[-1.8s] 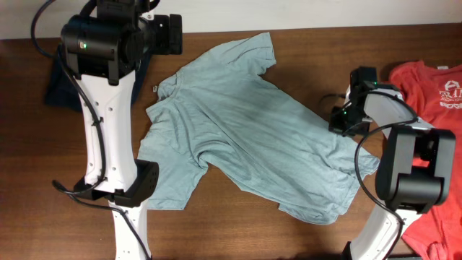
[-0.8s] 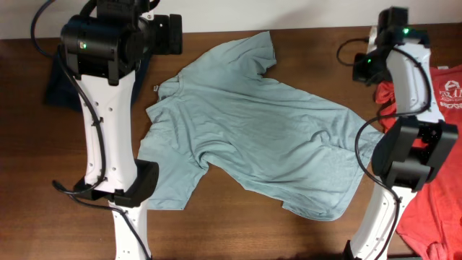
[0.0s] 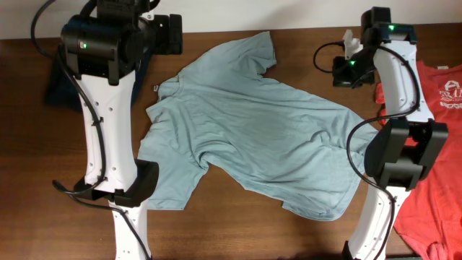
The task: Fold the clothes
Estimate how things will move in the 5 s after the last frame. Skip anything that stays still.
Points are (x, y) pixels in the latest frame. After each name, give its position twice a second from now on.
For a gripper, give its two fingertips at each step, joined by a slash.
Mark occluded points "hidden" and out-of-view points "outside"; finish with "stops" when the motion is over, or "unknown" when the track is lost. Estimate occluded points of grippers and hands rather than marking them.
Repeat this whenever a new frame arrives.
robot's left gripper: (133, 31)/(178, 32) (133, 31)/(178, 32) (133, 31)/(178, 32) (133, 31)/(178, 32) (133, 31)/(178, 32) (132, 31)/(178, 32) (133, 31)/(178, 32) (133, 31)/(178, 32) (133, 31)/(178, 32) outside (217, 21)/(217, 21)
robot's right gripper: (334, 84)/(337, 84) (344, 109)/(344, 109) (344, 113)/(344, 113) (351, 109)/(351, 109) (363, 129)/(363, 129) (359, 138)/(359, 138) (365, 115)/(365, 115) (364, 108)/(366, 109) (376, 74)/(408, 89) stops

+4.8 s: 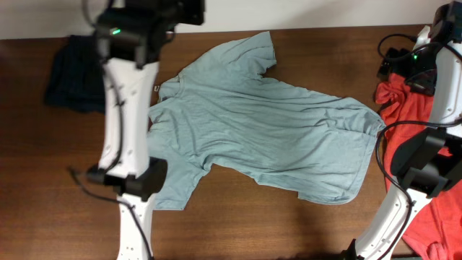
light blue t-shirt: (251, 126) (251, 126) (251, 126) (251, 126) (251, 126) (249, 125) (244, 124) stops
robot's left gripper: outside (220, 35)/(220, 35) (212, 49)/(212, 49) (213, 56)/(213, 56) (213, 60)/(213, 60) (195, 64)/(195, 64) (174, 66)/(174, 66) (170, 49)/(175, 48) (149, 38)/(161, 37) (161, 72)/(183, 72) (137, 108)/(175, 104)
robot's right gripper: (378, 75)/(410, 89) (378, 75)/(410, 89) (378, 75)/(410, 89) (378, 75)/(410, 89) (378, 75)/(410, 89) (378, 75)/(410, 89) (378, 75)/(410, 89) (378, 75)/(410, 89) (378, 75)/(410, 89) (378, 75)/(410, 89) (370, 79)/(395, 93)

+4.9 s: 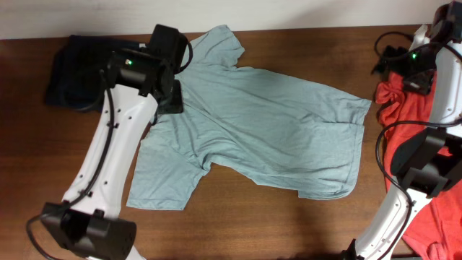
robot's left gripper: (141, 106)/(172, 103) (135, 120)/(173, 116) stops
robot's right gripper: (371, 73)/(401, 88) (347, 125)/(347, 125) (325, 163)/(325, 163) (318, 197)/(318, 197) (306, 194)/(313, 198) (305, 196)/(312, 201) (301, 192)/(312, 201) (302, 191)/(310, 199) (304, 192)/(308, 197) (314, 203)/(314, 203) (332, 212)/(332, 212)

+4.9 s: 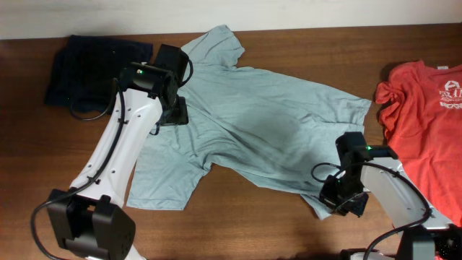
robot's left gripper: (135, 120)/(173, 117) (135, 120)/(173, 117) (135, 120)/(173, 117) (131, 119)/(170, 116) (133, 110)/(171, 106) (169, 124)/(169, 124) (158, 133)/(158, 133) (164, 139)/(164, 139) (147, 160)/(147, 160) (135, 158)/(151, 150) (143, 189)/(163, 179)
robot's right gripper: (331, 212)/(331, 212) (349, 217)/(350, 218) (360, 219)/(360, 219) (360, 215)/(360, 216) (360, 213)/(361, 213) (355, 209)/(355, 209) stops

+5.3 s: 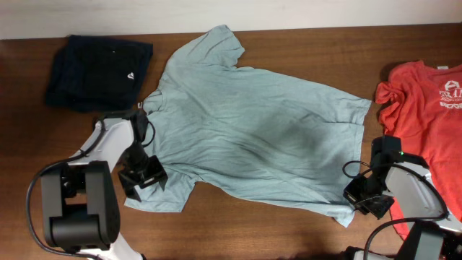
light blue t-shirt: (244, 133) (243, 133) (243, 133) (245, 131) (248, 124) (251, 114) (252, 112) (254, 109) stops
robot's left gripper: (141, 201)/(161, 190) (128, 200)/(147, 187) (136, 196)/(136, 196) (130, 180)/(130, 180) (146, 136)/(146, 136) (156, 102)/(156, 102) (177, 78)/(177, 78) (178, 74)/(178, 74) (189, 67)/(189, 67) (185, 76)/(194, 77) (160, 66)/(186, 66)
robot's right gripper: (355, 209)/(355, 209) (355, 209)/(355, 209) (355, 209)/(355, 209) (361, 200)/(361, 200) (360, 180)/(361, 180) (367, 175)/(367, 175) (374, 160)/(374, 160) (375, 155)/(375, 155) (379, 151)/(379, 152) (376, 146)/(382, 151) (359, 129)/(391, 147)

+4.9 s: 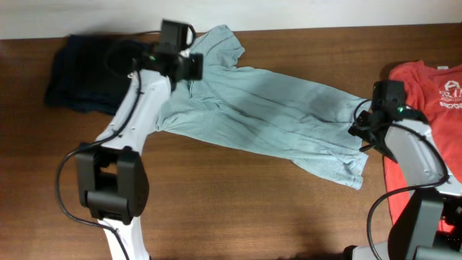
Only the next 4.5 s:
robot's left gripper: (169, 62)/(195, 64) (142, 105)/(163, 103) (146, 115)/(166, 113) (151, 127)/(165, 126) (151, 115)/(160, 114) (147, 102)/(156, 102) (151, 93)/(167, 92) (159, 97)/(169, 97) (161, 96)/(167, 96) (163, 96)/(165, 96)
robot's right gripper: (362, 132)/(393, 151) (347, 129)/(380, 146) (346, 133)/(377, 149) (352, 137)/(370, 146) (354, 152)/(366, 158) (342, 138)/(365, 147) (341, 133)/(363, 142) stops

